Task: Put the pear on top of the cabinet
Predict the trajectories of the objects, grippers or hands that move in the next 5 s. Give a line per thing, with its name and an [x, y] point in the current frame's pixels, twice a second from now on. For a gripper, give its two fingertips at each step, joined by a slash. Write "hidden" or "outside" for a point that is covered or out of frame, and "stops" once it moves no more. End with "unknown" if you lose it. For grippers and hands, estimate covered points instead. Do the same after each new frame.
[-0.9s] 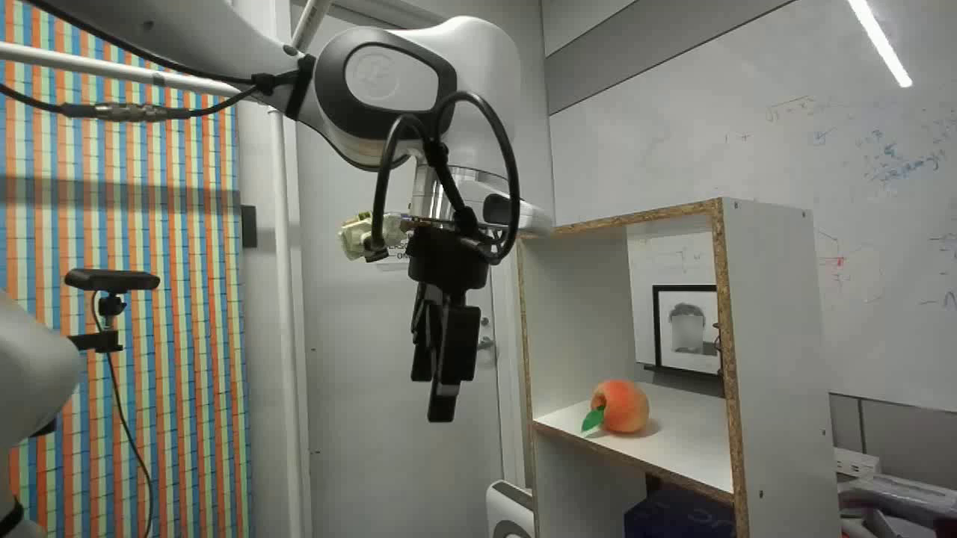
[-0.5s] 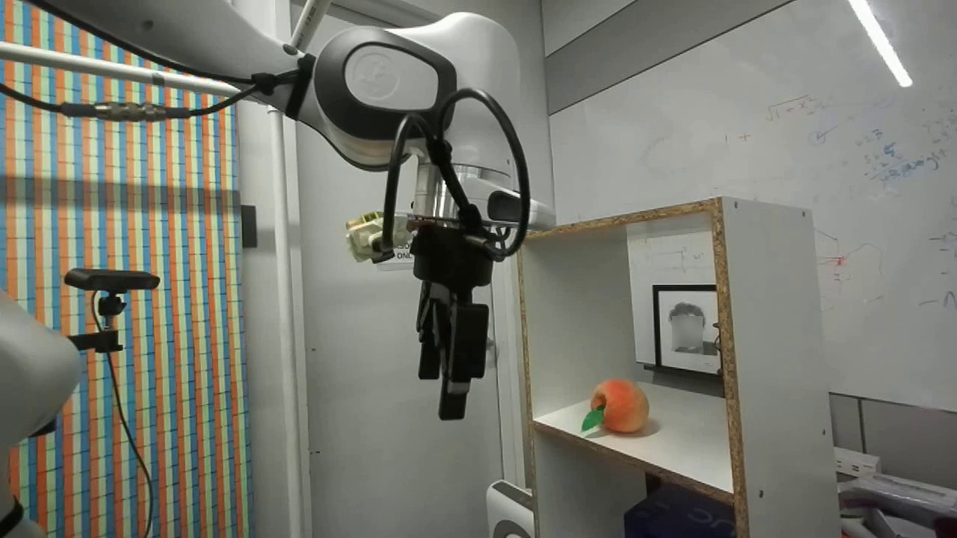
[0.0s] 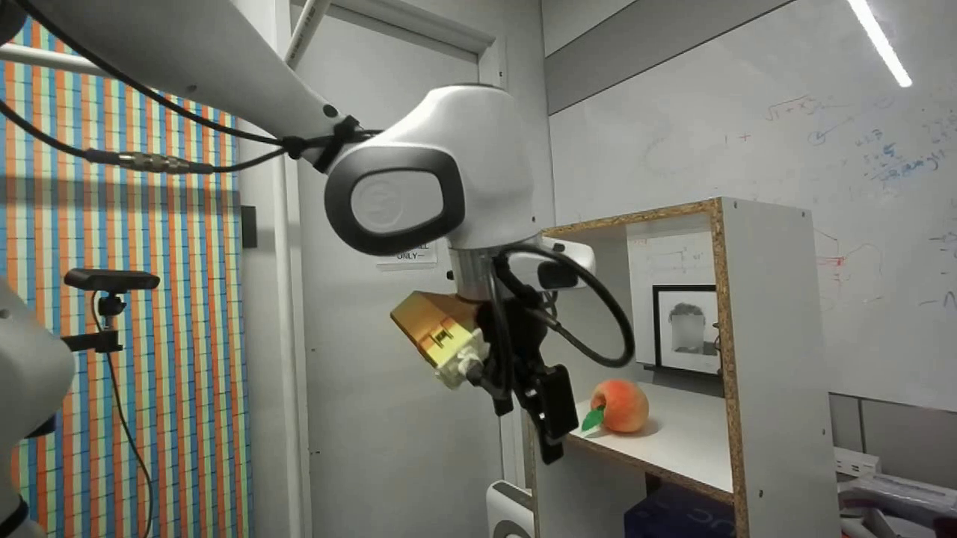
orange-red fruit with green leaf: [619, 407] [619, 407] [622, 408] [624, 409] [633, 418] [620, 419] [556, 341] [548, 200] [596, 158] [622, 175] [626, 184]
gripper: [550, 458]/[505, 416] [579, 445]/[533, 410] [623, 430]/[574, 403] [636, 416]/[589, 391] [653, 423]/[609, 404] [668, 492]/[605, 464] [575, 433]/[523, 395] [558, 204]/[528, 183] [610, 136]/[587, 123] [648, 205]/[624, 198] [625, 215]/[600, 209]

